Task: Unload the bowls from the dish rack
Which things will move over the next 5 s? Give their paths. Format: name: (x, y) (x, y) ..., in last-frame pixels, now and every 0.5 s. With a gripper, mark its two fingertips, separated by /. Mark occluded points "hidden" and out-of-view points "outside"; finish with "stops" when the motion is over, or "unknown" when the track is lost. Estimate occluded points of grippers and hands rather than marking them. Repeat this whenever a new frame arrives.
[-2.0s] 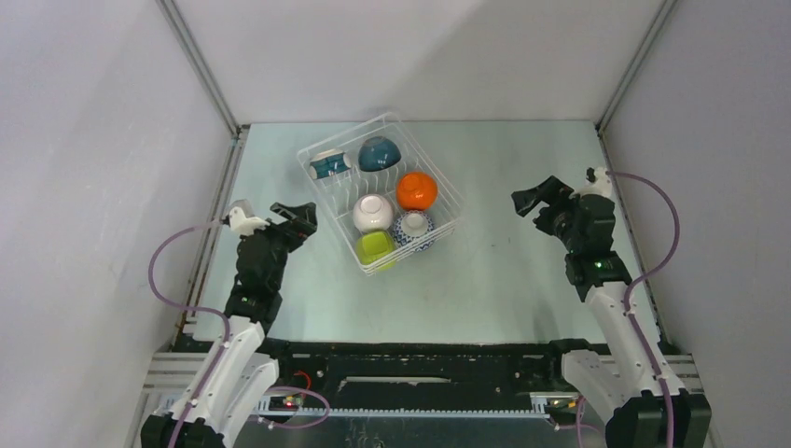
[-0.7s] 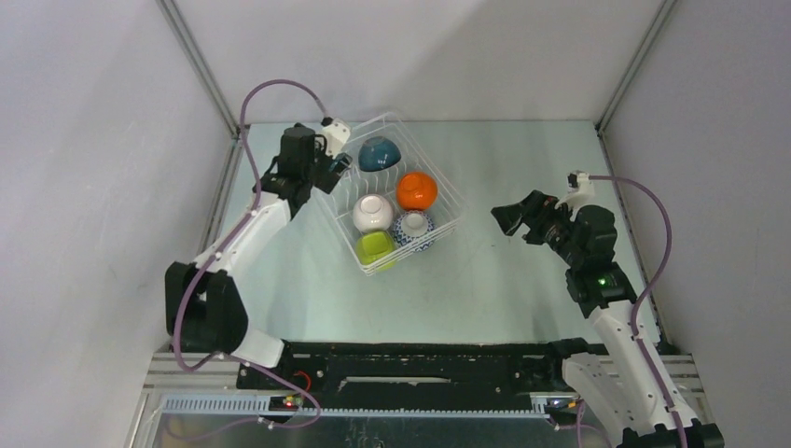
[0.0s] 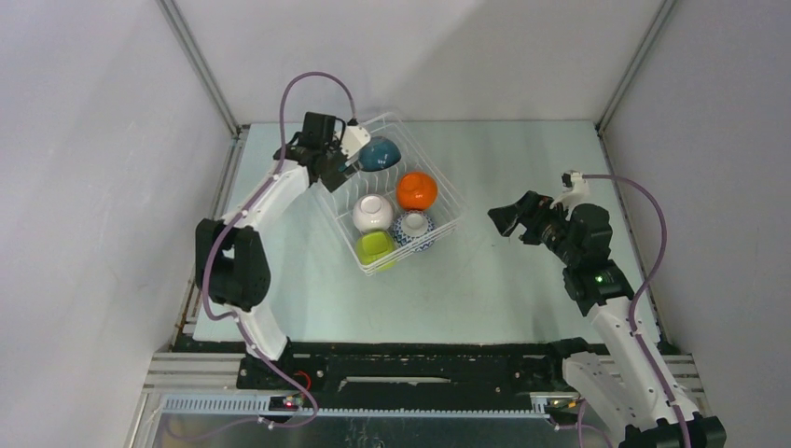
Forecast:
robot's left gripper: (313, 152)/(335, 179) (316, 155)/(334, 182) (318, 147)/(335, 176) (323, 143)/(337, 168) (325, 148)/(332, 161) (324, 143)/(329, 152) (325, 151)/(330, 159) (321, 151)/(323, 155) (322, 150)/(322, 150) (312, 143)/(312, 143) (318, 146)/(318, 146)
robot's right gripper: (490, 211)/(516, 215) (492, 209)/(519, 214) (491, 208)/(518, 212) (491, 207)/(518, 211) (491, 207)/(518, 211) (492, 207)/(519, 210) (492, 207)/(519, 210) (492, 207)/(519, 210) (491, 207)/(518, 211) (489, 208)/(515, 211) (445, 211)/(469, 205)

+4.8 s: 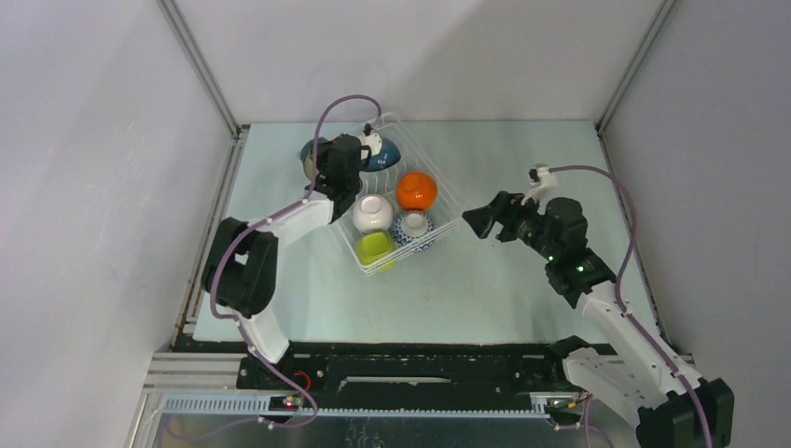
teal and white bowl: (318, 158) (357, 177) (373, 186) (389, 194) (434, 168) (479, 148) (486, 158) (492, 168) (494, 172) (494, 172) hidden
robot's left gripper: (314, 146)/(314, 146) (336, 163)/(336, 163) (356, 187)/(356, 187) (370, 186)/(370, 186) (359, 174)/(390, 181) (308, 207)/(339, 191) (313, 222)/(334, 207) (318, 226)/(342, 211) (318, 205)/(348, 194) (335, 151)/(369, 158) (344, 135)/(371, 157)
robot's right gripper: (463, 213)/(488, 211) (426, 195)/(446, 191) (400, 188)/(417, 185) (406, 190)/(415, 188) (427, 193)/(427, 193) (506, 152)/(506, 152) (517, 174)/(517, 174) (511, 177)/(512, 177) (503, 174)/(523, 182) (491, 154)/(525, 161) (458, 180)/(492, 181)

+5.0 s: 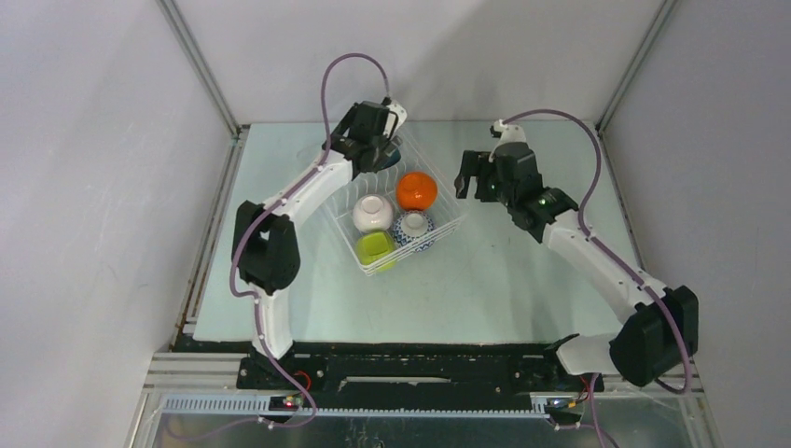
dark blue bowl with tan inside: (379, 155) hidden hidden (379, 154) (377, 151) (373, 147) (369, 145) (368, 145) stops
robot's left gripper: (344, 135)/(371, 156) (366, 135)/(386, 162) (378, 140)/(394, 167) (377, 143)/(392, 171) (374, 138)/(389, 166) (375, 134)/(386, 153) (373, 121)/(382, 136) (369, 128)/(377, 142) (362, 125)/(370, 137) (361, 132)/(363, 135) (360, 132)/(360, 132)
robot's right gripper: (458, 181)/(492, 181) (466, 200)/(499, 199) stops

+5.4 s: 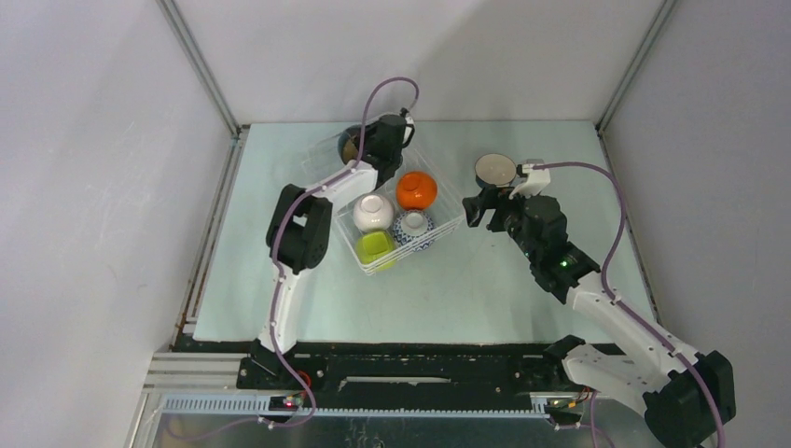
dark blue bowl with tan inside: (358, 146) (344, 141) (317, 170) (290, 200) (273, 217) (267, 224) (267, 224) hidden hidden (266, 224) (266, 224)
robot's left gripper: (351, 132)/(351, 132) (332, 131)/(332, 131) (278, 160)/(278, 160) (271, 217)/(271, 217) (269, 244)/(269, 244) (261, 248)/(264, 235) (248, 239)/(256, 215) (300, 197)/(326, 185) (351, 181)/(386, 190) (382, 173)/(412, 191) (400, 175)/(425, 197)
robot's right gripper: (464, 199)/(496, 198) (463, 200)/(493, 198) (456, 204)/(486, 201) (454, 205)/(483, 203) (454, 205)/(483, 203) (454, 206)/(483, 203) (453, 206)/(483, 204) (439, 210)/(467, 208) (435, 209)/(466, 206) (448, 202)/(481, 202) (458, 205)/(489, 206)

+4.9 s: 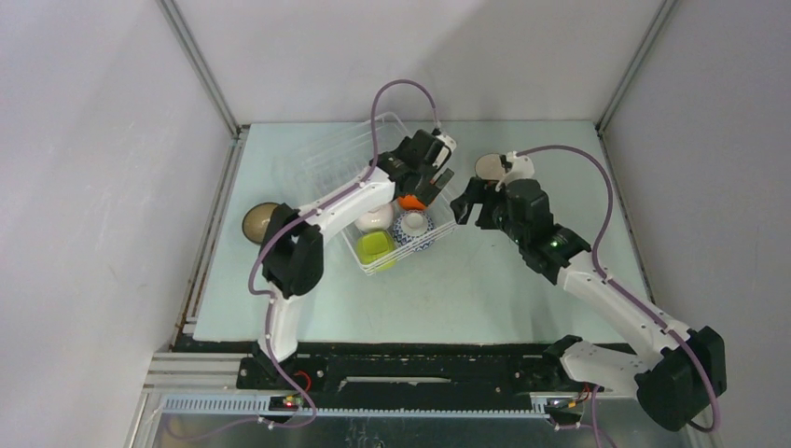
robot's left gripper: (399, 172)/(425, 193) (408, 178)/(432, 201) (411, 179)/(434, 201) (414, 177)/(437, 198) (412, 174)/(436, 193) (407, 173)/(431, 191) (387, 160)/(414, 176) (399, 174)/(422, 196) (410, 171)/(432, 195) (413, 175)/(431, 200) (414, 169)/(431, 194)
robot's right gripper: (453, 202)/(485, 203) (474, 199)/(505, 203) stops

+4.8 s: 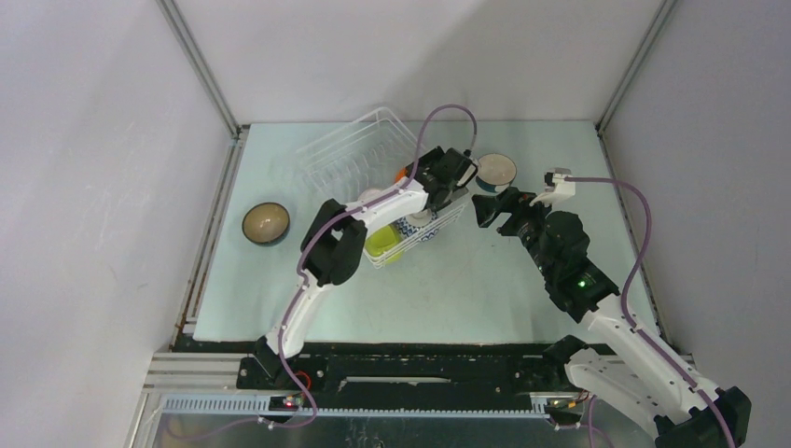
orange bowl: (414, 183) (409, 179) (405, 177) (402, 175) (399, 174) (398, 174) (395, 173) (391, 171) (388, 170) (387, 166) (382, 156)
robot's left gripper: (413, 170)/(430, 196) (414, 168)/(429, 191) (410, 167)/(423, 186) (405, 164)/(418, 184) (397, 161)/(414, 182) (396, 160)/(412, 182) (396, 163)/(408, 181) (394, 154)/(402, 165) (389, 155)/(393, 160) (388, 151)/(389, 152) (379, 142)/(379, 142)

